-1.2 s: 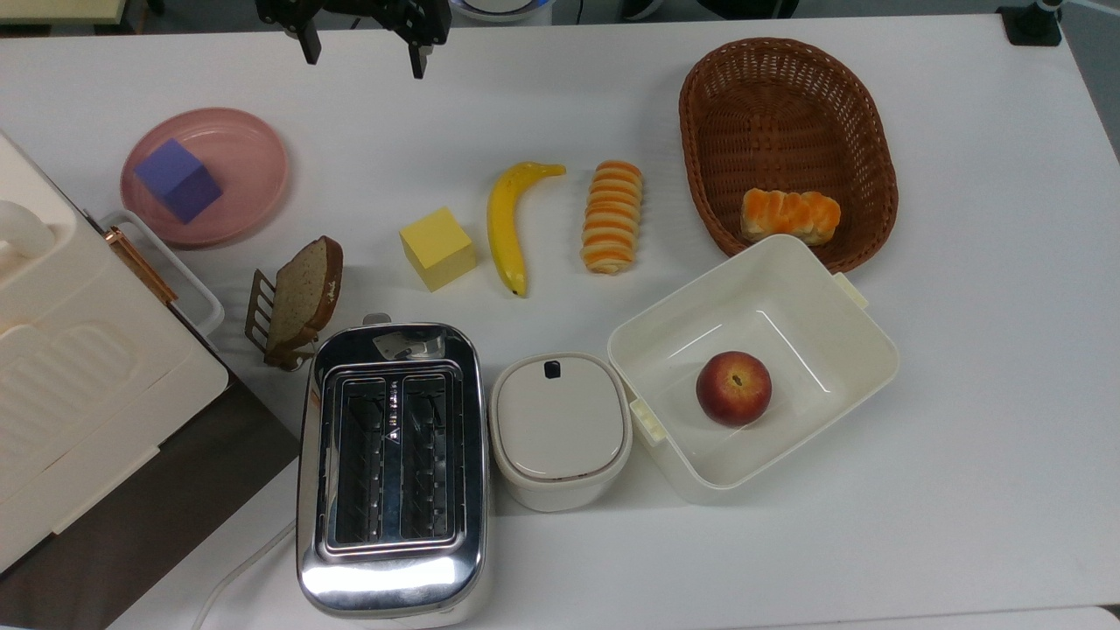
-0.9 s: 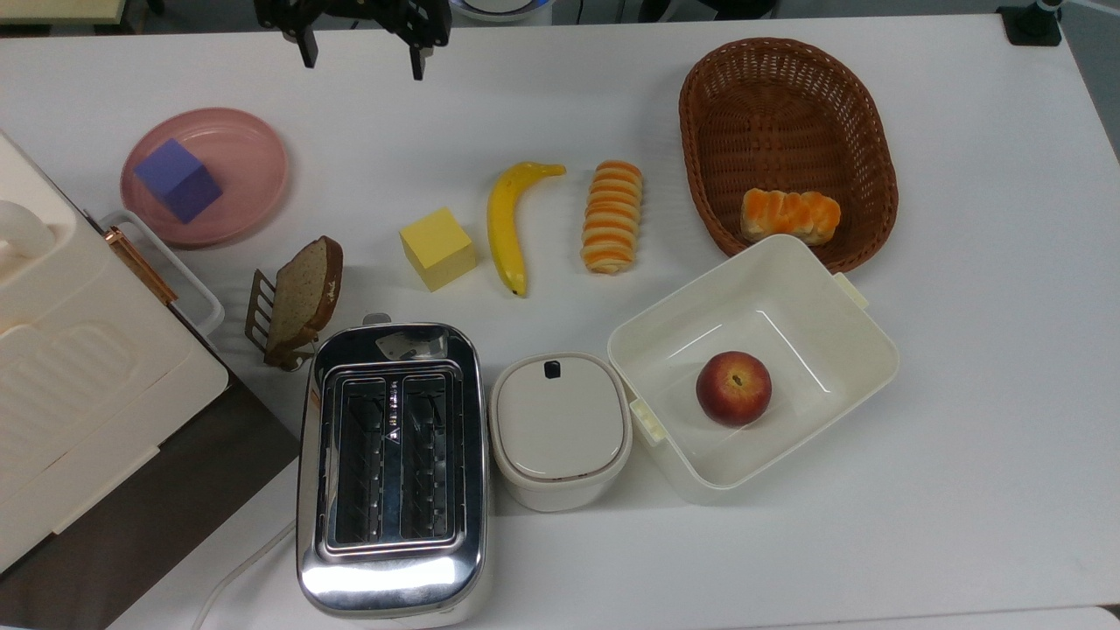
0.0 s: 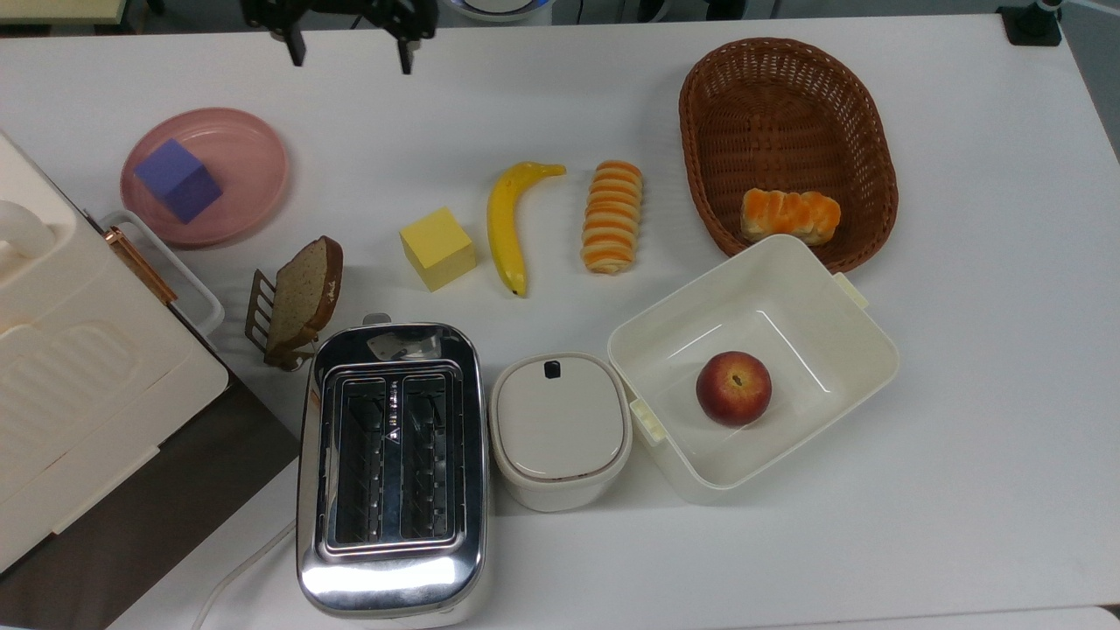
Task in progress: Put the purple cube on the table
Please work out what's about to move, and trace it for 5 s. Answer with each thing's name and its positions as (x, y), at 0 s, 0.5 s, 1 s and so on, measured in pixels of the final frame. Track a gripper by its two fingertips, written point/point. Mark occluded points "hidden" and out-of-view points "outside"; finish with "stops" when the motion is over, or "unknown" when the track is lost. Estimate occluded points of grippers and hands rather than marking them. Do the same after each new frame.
gripper: (303, 58)/(402, 66) (180, 37)/(263, 61) (139, 132)/(203, 167) (131, 146)/(190, 183) (134, 148)/(191, 185) (135, 135)/(191, 173) (137, 141)/(193, 179) (143, 155)/(197, 192) (149, 160)/(202, 196) (161, 171)/(195, 193) (159, 146)/(197, 167)

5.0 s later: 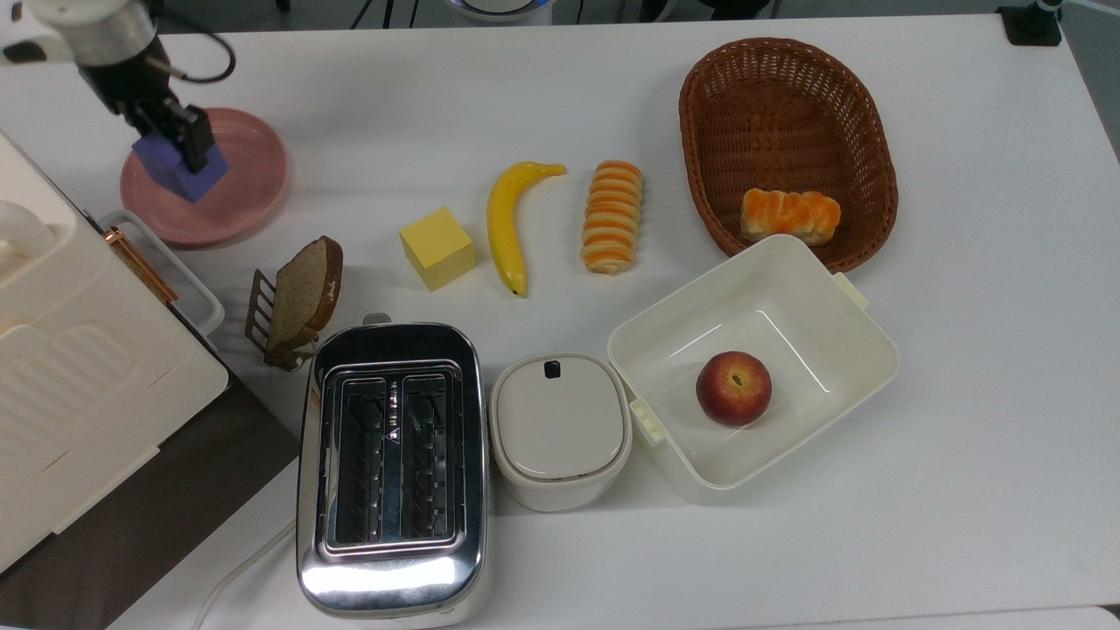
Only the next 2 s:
purple cube: (180, 159) (269, 174) (312, 203) (348, 219) (367, 222)
gripper: (159, 146)/(197, 168) (251, 164)/(295, 180) (285, 173)/(331, 187) (266, 164)/(340, 185) (219, 76)/(307, 100)

